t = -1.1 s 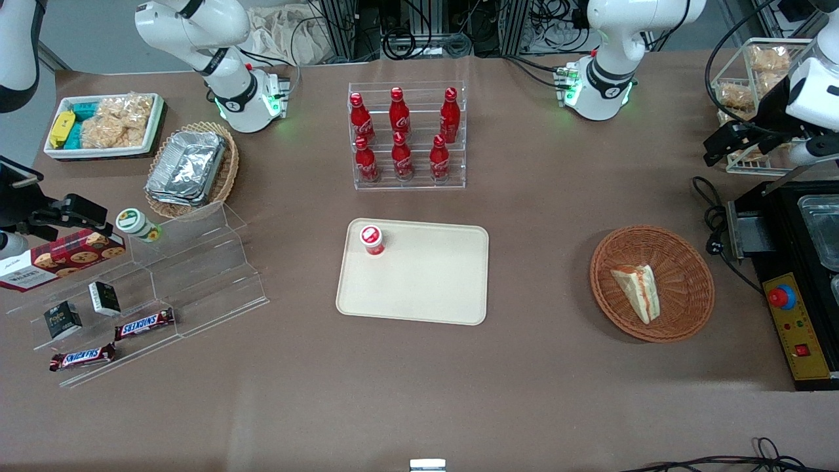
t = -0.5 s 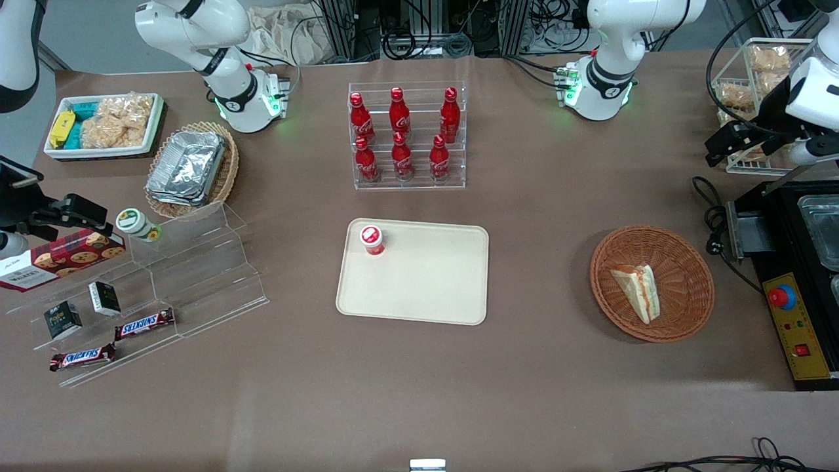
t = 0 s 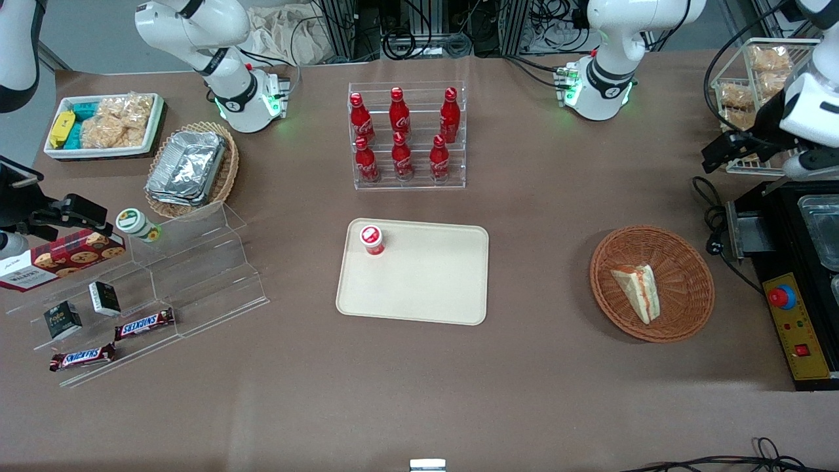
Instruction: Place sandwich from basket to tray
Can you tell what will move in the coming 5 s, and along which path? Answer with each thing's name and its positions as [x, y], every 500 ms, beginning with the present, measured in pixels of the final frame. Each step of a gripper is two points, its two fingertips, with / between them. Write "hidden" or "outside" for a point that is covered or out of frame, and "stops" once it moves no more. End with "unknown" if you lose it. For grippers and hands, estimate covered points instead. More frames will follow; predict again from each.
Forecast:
wrapped triangular sandwich: [638, 290] [638, 290] [638, 290] [638, 290] [638, 290] [638, 291] [648, 290] [620, 267] [568, 234] hidden hidden
gripper: [709, 177]/[758, 166] [691, 221]/[736, 211] [672, 270]/[713, 260] [647, 301]/[682, 287] [630, 306]/[662, 291] [634, 300]/[654, 291] [653, 298]/[658, 295] [652, 274]/[659, 272] [577, 232]/[584, 229] [490, 229]/[496, 226] [458, 261]/[464, 258]

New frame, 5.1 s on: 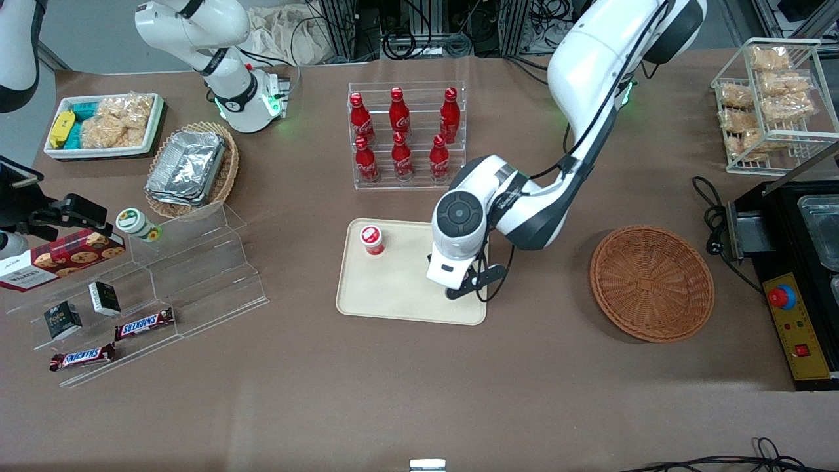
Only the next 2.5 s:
gripper: [456, 264]/[462, 261] [454, 270]/[459, 268] [445, 277]/[466, 267] [475, 268]/[512, 244] [555, 263]/[592, 234] [634, 254]/[679, 232]

